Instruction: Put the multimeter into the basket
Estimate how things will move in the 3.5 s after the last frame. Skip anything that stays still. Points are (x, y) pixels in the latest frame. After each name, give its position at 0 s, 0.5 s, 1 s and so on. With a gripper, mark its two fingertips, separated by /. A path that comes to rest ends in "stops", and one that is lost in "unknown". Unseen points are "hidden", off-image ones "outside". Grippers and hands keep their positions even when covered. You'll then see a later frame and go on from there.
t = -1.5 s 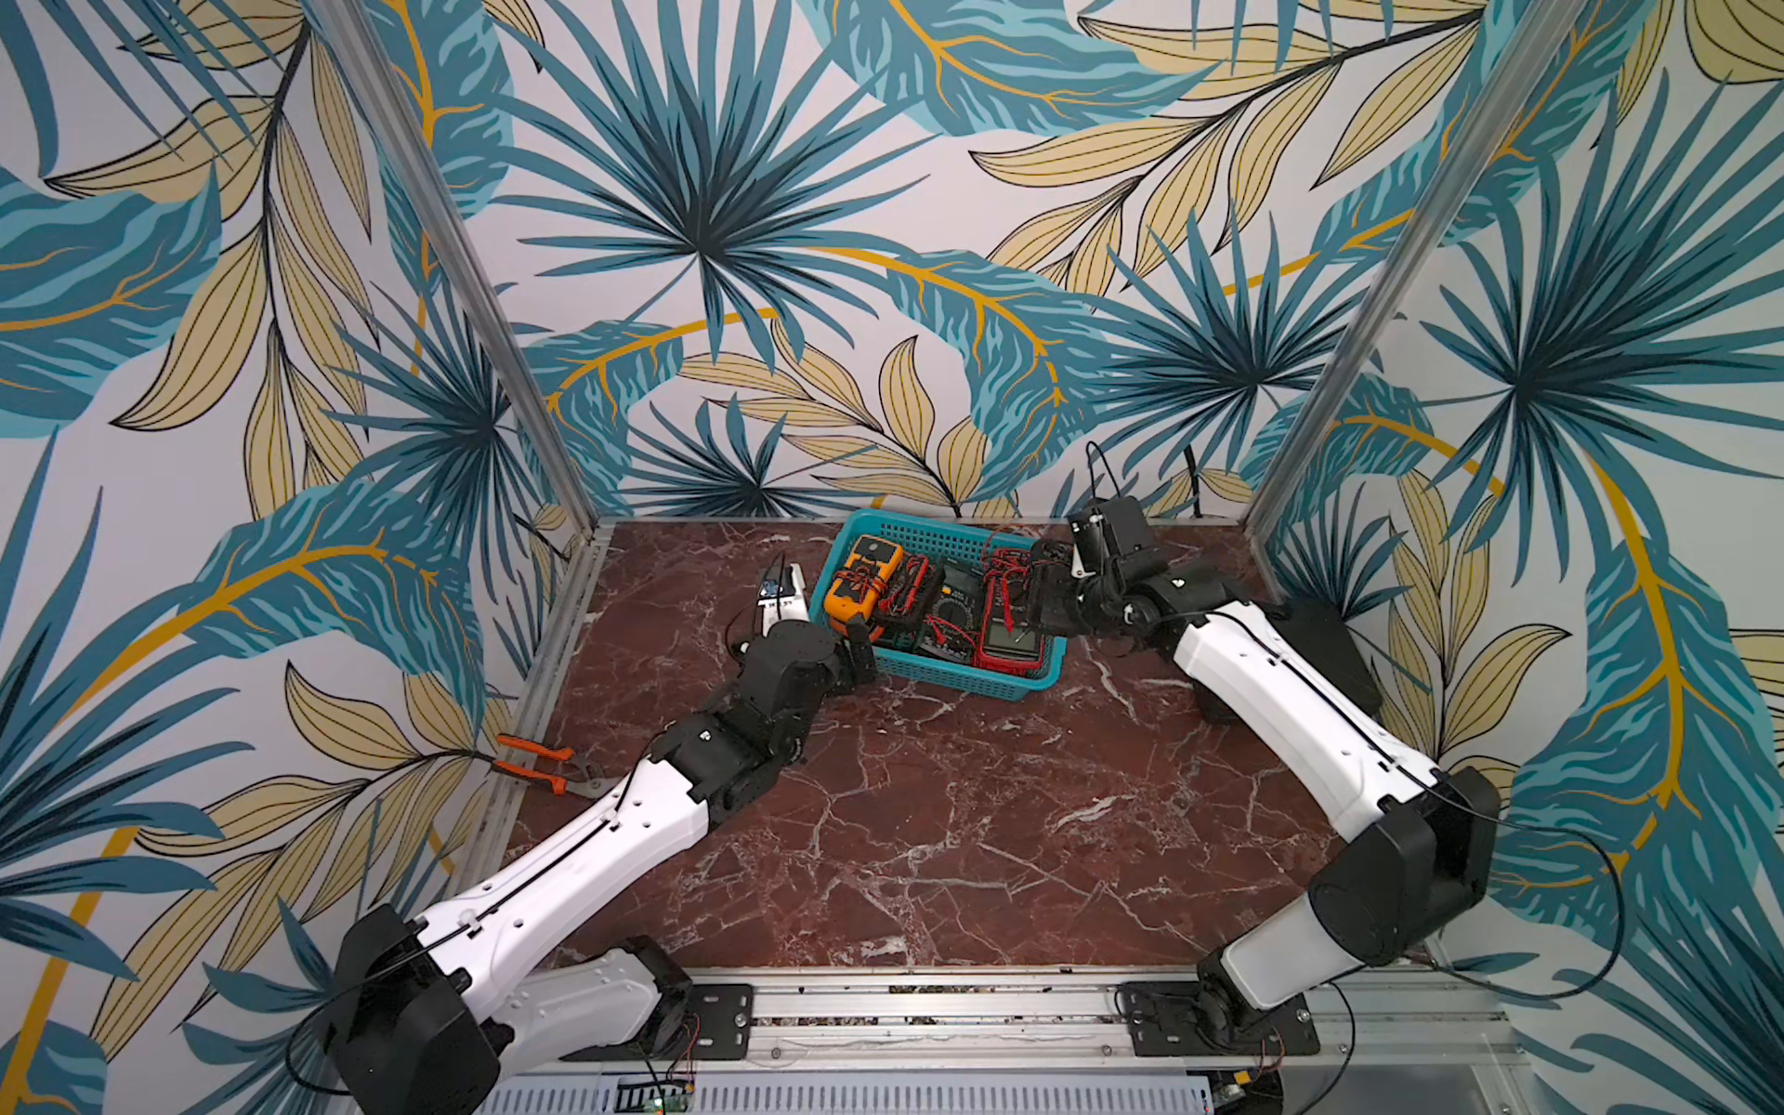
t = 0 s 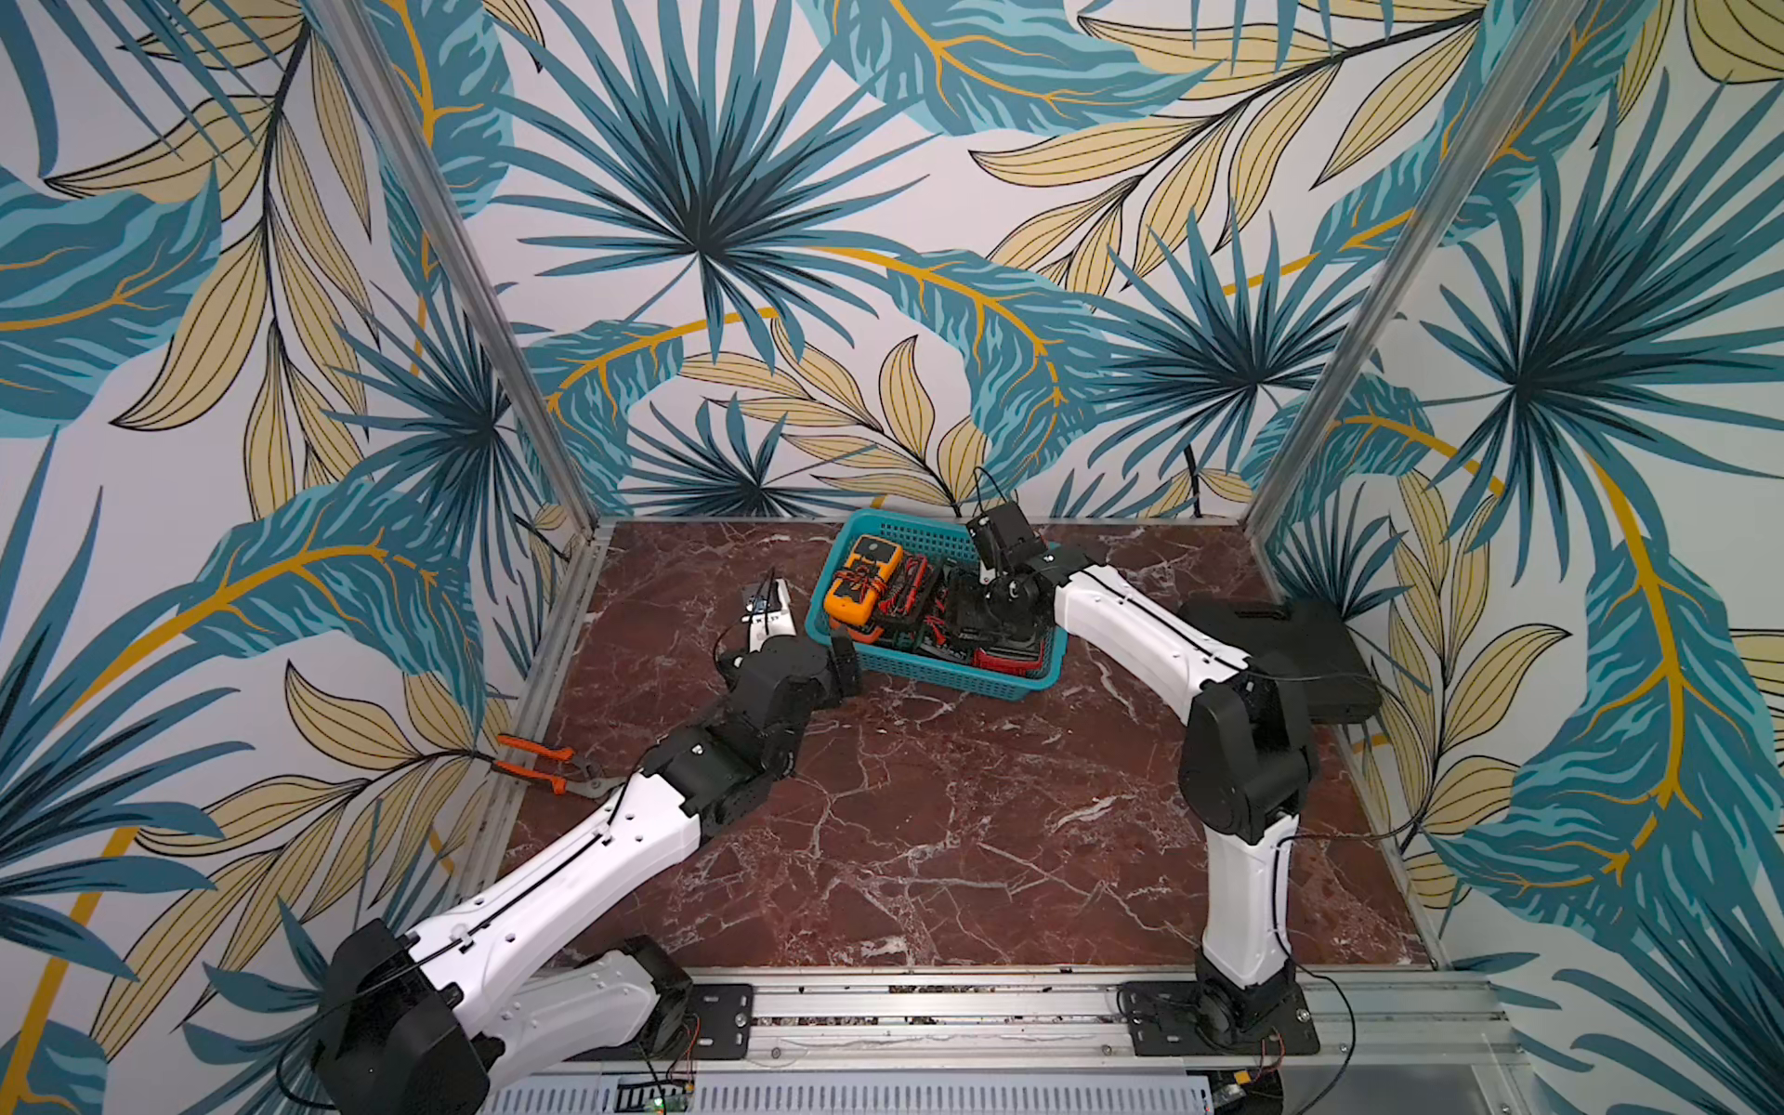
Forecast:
left gripper: (728, 658)/(845, 647) (730, 658)/(847, 647) (724, 658)/(841, 644) (681, 676)/(794, 664) (627, 704)/(740, 686) (612, 711)/(724, 694) (624, 703)/(731, 694) (636, 695)/(738, 694)
right gripper: (981, 622)/(1020, 616) (981, 622)/(1020, 616) (1017, 619)/(1034, 585) (1089, 654)/(1156, 623) (1136, 687)/(1237, 680) (1137, 694)/(1242, 699) (1123, 689)/(1226, 694) (1110, 685)/(1211, 688)

